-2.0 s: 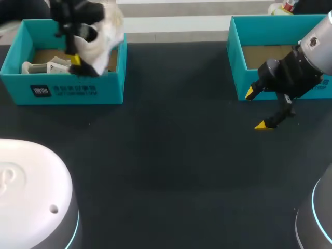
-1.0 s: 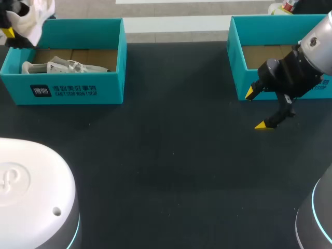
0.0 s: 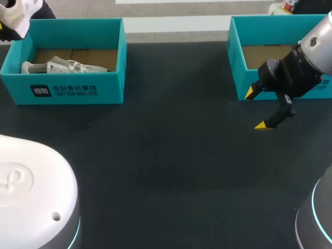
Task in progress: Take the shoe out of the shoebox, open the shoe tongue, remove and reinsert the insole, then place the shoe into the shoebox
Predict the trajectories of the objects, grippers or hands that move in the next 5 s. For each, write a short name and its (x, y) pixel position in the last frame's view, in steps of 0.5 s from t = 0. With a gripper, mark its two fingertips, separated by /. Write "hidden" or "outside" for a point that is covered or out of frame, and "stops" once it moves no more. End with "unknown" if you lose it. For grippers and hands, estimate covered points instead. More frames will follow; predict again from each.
beige sneaker: (17, 9) (18, 5) (24, 7) (31, 11) (38, 16) (44, 21) (46, 21) (51, 22) (60, 28) (67, 35) (71, 44)
robot's left gripper: outside (1, 21)/outside outside outside outside outside outside (8, 22)/(4, 22) (23, 27)/(19, 26) (29, 39)/(25, 38) (36, 50)/(32, 49)

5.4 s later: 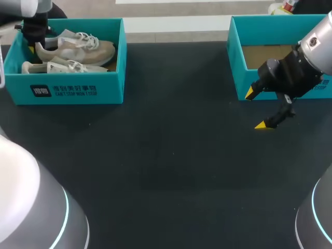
white sneaker with black N logo: (65, 76) (65, 76) (65, 76) (65, 76) (65, 76) (65, 76) (65, 76) (65, 76) (65, 76) (62, 68) (49, 47)
robot's left gripper: (39, 54)/(35, 53) (42, 55)/(32, 53) (43, 43)/(27, 41) (40, 41)/(16, 40) (37, 48)/(14, 47) (32, 58)/(9, 57) (26, 65)/(13, 64) (32, 70)/(16, 70) (34, 78)/(22, 77) (25, 74)/(22, 73) (7, 46)/(3, 46)

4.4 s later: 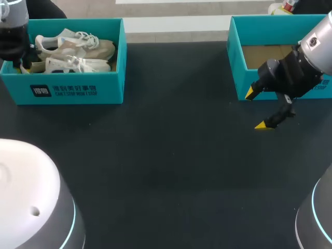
white sneaker with black N logo: (64, 72) (52, 51) (45, 36) (46, 32) (61, 47) (78, 67) (100, 87) (111, 96) (124, 105) (139, 113) (155, 121)
robot's left gripper: (26, 77)/(23, 76) (10, 52)/(7, 52) outside outside (5, 34)/(1, 34) (22, 56)/(18, 55) (46, 80)/(42, 80) (64, 97)/(60, 97) (63, 100)/(59, 99) (67, 101)/(63, 100) (94, 114)/(90, 114)

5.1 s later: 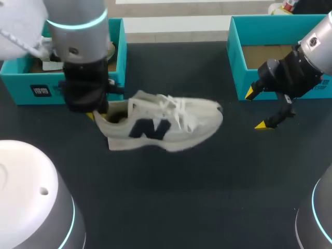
white sneaker with black N logo: (158, 122) (167, 150) (167, 160) (162, 164) (162, 163) stops
robot's left gripper: (99, 119)/(95, 118) (112, 140)/(108, 139) (114, 149)/(111, 149) (112, 153)/(108, 153) (114, 152)/(111, 151) (128, 150)/(105, 145) (121, 136)/(90, 139) (94, 137)/(65, 150) (89, 132)/(69, 155) (71, 131)/(60, 157) (67, 143)/(60, 165)

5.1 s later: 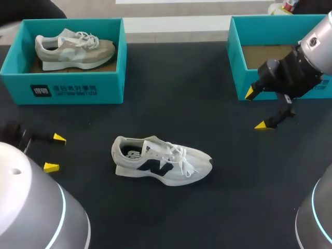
white sneaker with black N logo: (161, 161) (161, 161) (161, 161) (161, 161) (161, 161) (161, 161) (161, 161) (161, 161) (161, 161) (161, 160) (157, 156)
robot's left gripper: (66, 145)/(59, 167) (62, 148)/(57, 171) (62, 147)/(58, 171) (65, 146)/(60, 171) (89, 144)/(83, 169) (103, 143)/(98, 167) (115, 145)/(111, 168) (125, 145)/(119, 168) (129, 149)/(123, 171) (130, 150)/(126, 169) (126, 149)/(125, 169)

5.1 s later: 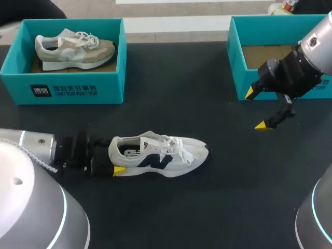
robot's right gripper: (257, 129)/(248, 103) (257, 129)/(248, 103) (248, 126)/(246, 101) (230, 110)/(244, 89) (209, 115)/(232, 98) (166, 114)/(192, 100) (149, 116)/(176, 102) (150, 118)/(177, 105) (140, 125)/(169, 118) (128, 146)/(156, 138) (131, 151)/(157, 141)

